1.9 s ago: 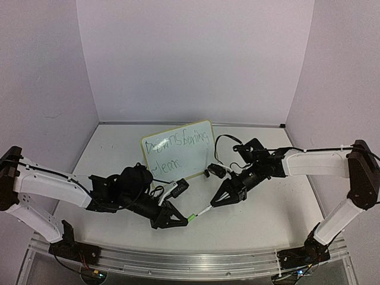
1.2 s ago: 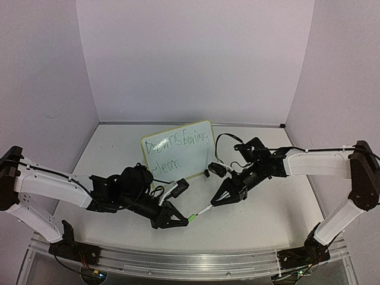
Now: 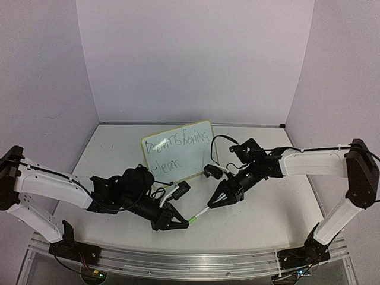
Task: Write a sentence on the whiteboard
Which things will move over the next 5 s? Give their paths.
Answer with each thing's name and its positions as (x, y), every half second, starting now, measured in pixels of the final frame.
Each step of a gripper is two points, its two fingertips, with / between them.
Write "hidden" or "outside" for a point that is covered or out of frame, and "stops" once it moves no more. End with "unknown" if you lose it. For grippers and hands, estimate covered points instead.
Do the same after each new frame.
white marker pen: (210, 207) (207, 209) (205, 211) (204, 211) (204, 212) (204, 211) (201, 209) (204, 205) (212, 198) stops
green marker cap: (192, 220) (192, 221) (192, 222) (192, 223) (192, 223) (191, 223) (188, 220) (190, 214) (198, 204) stops
left gripper: (189, 226)/(188, 222) (189, 227)/(188, 223) (189, 228)/(188, 224) (189, 228)/(188, 224) (189, 228)/(188, 225) (189, 227)/(188, 223) (189, 218)/(188, 214) (176, 202)/(175, 197) (147, 178)/(146, 174) (118, 169)/(119, 164) (89, 155)/(88, 150)
right gripper: (208, 204)/(210, 208) (203, 208)/(206, 212) (200, 211)/(203, 215) (199, 212)/(202, 216) (199, 212)/(202, 216) (198, 212)/(201, 216) (196, 209)/(199, 213) (199, 203)/(205, 207) (208, 192)/(221, 195) (227, 173)/(246, 179) (267, 152)/(283, 161)

